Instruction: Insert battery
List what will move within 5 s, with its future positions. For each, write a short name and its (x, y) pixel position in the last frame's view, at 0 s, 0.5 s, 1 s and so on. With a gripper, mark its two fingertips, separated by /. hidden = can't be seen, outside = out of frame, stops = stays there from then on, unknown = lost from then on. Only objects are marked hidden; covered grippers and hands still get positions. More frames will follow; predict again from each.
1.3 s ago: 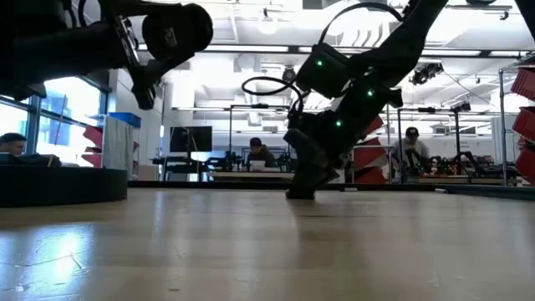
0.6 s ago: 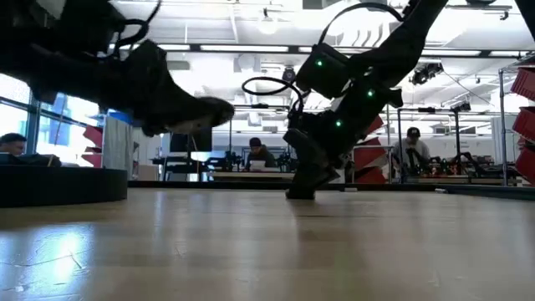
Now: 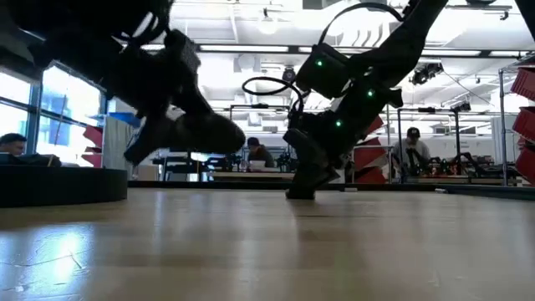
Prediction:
black computer mouse: (207, 134) (212, 144) (217, 153) (222, 163) (223, 163) (224, 164) (224, 164) (225, 161) (228, 157) (232, 153) (236, 154)
AA battery: (301, 194) (302, 195) (304, 195) (305, 196) (319, 195) (343, 195) stops
left gripper: (201, 145)/(216, 122) (203, 155)/(223, 129) (206, 164)/(230, 137) (209, 174)/(237, 144) (211, 175)/(239, 144) (211, 175)/(241, 144) (211, 175)/(241, 144) (213, 174)/(244, 141) (217, 172)/(250, 137) (221, 170)/(252, 134) (223, 172)/(254, 134)
right gripper: (291, 197)/(288, 193) (294, 197)/(290, 193) (296, 197)/(292, 193) (299, 197)/(294, 193) (323, 191)/(308, 188) (345, 191)/(321, 196) (339, 174)/(318, 173) (276, 163)/(268, 156) (241, 177)/(237, 148) (234, 180)/(234, 140) (234, 178)/(233, 135)

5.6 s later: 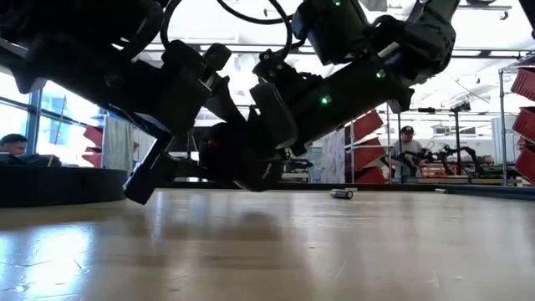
black computer mouse: (241, 157) (238, 135) (259, 149) (269, 169) (278, 180) (281, 181) (284, 185) stops
left gripper: (224, 176)/(255, 135) (219, 149)/(234, 114) (201, 137)/(213, 112) (185, 119)/(192, 109) (197, 111)/(204, 84) (197, 115)/(206, 89) (200, 96)/(204, 69) (198, 118)/(208, 101) (201, 163)/(214, 154) (210, 178)/(222, 170) (219, 193)/(230, 185)
right gripper: (237, 181)/(234, 136) (235, 156)/(232, 117) (261, 170)/(255, 139) (277, 187)/(272, 163) (282, 191)/(276, 174) (278, 195)/(272, 176) (271, 160)/(263, 154) (301, 161)/(297, 156) (319, 184)/(314, 179) (322, 175)/(317, 171) (325, 166)/(320, 162)

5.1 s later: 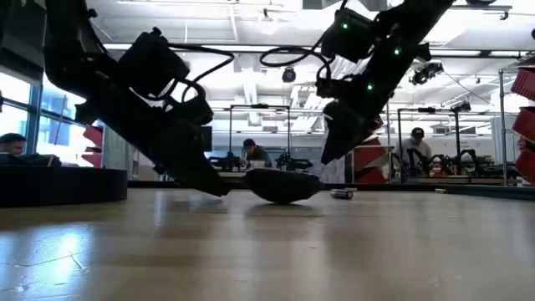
left gripper: (221, 196)/(232, 188) (230, 190)/(238, 184) (240, 185)/(244, 180) (245, 182)/(248, 178) (244, 183)/(247, 179) (243, 185)/(247, 179) (243, 189)/(248, 183) (246, 198)/(250, 191) (241, 203)/(246, 196) (215, 192)/(220, 187) (222, 186)/(227, 181)
right gripper: (325, 165)/(321, 161) (328, 165)/(323, 161) (330, 165)/(325, 161) (340, 174)/(332, 170) (350, 188)/(337, 184) (341, 191)/(331, 187) (332, 196)/(327, 192) (334, 197)/(329, 193) (336, 198)/(331, 194) stops

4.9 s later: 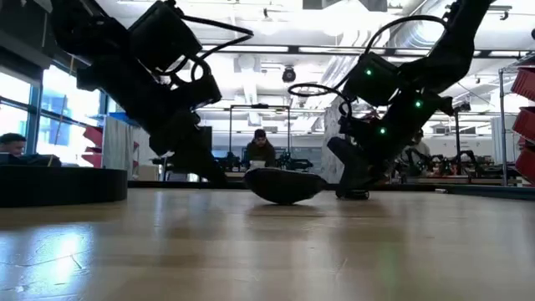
AA battery: (353, 195) (346, 188) (327, 159) (317, 139) (314, 132) (314, 133) (311, 134) (300, 135) (299, 138) (298, 140) (296, 141)
left gripper: (222, 186)/(227, 181) (222, 186)/(227, 181) (237, 196)/(241, 185) (245, 203)/(249, 187) (241, 205)/(249, 187) (243, 200)/(250, 187) (250, 194)/(254, 181) (250, 194)/(252, 180) (252, 191)/(256, 180) (253, 190)/(258, 181) (255, 189)/(261, 183)
right gripper: (341, 198)/(336, 193) (335, 191)/(330, 187) (312, 159)/(308, 154) (299, 135)/(295, 130) (295, 124)/(292, 119) (294, 125)/(291, 120) (291, 125)/(288, 120) (278, 123)/(274, 117) (277, 126)/(273, 120) (276, 128)/(272, 122) (274, 129)/(270, 122)

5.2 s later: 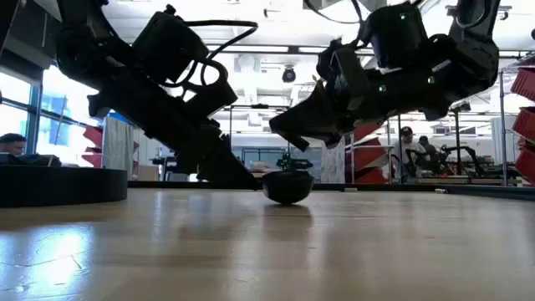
AA battery: (294, 140) (283, 151) (282, 154) (282, 160) (283, 168) (282, 172) (278, 171) stops
left gripper: (256, 189)/(262, 184) (255, 190)/(260, 185) (255, 191)/(260, 186) (255, 191)/(260, 186) (255, 191)/(260, 186) (254, 191)/(259, 186) (254, 191)/(258, 186) (250, 192)/(255, 186) (241, 171)/(246, 165) (238, 151)/(247, 143) (246, 153)/(271, 143)
right gripper: (273, 129)/(269, 122) (261, 139)/(257, 133) (261, 142)/(256, 136) (260, 149)/(256, 143) (263, 159)/(259, 152) (265, 164)/(260, 158) (270, 156)/(265, 150) (301, 142)/(297, 136) (319, 153)/(315, 147) (323, 162)/(316, 156) (321, 181)/(309, 173)

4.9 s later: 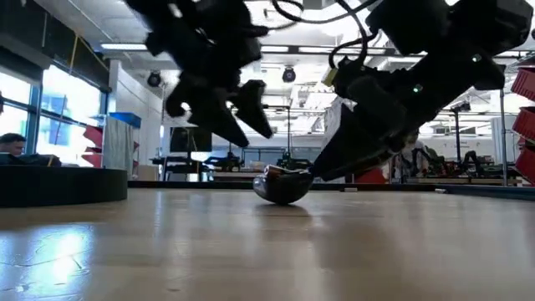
black computer mouse: (283, 186) (285, 187) (285, 187) (284, 187) (287, 186) stops
left gripper: (245, 146)/(270, 137) (250, 178)/(273, 165) (239, 189)/(263, 177) (225, 193)/(249, 186) (224, 200)/(242, 197) (246, 205)/(249, 197) (262, 192)/(265, 181) (264, 195)/(268, 183) (262, 196)/(267, 183) (260, 198)/(265, 186) (257, 199)/(262, 189)
right gripper: (322, 180)/(310, 172) (318, 184)/(303, 176) (316, 188)/(304, 182) (321, 193)/(313, 188) (346, 200)/(337, 192) (349, 199)/(327, 185) (336, 197)/(314, 181) (325, 194)/(308, 179) (317, 189)/(306, 178) (315, 190)/(308, 179) (310, 192)/(302, 178)

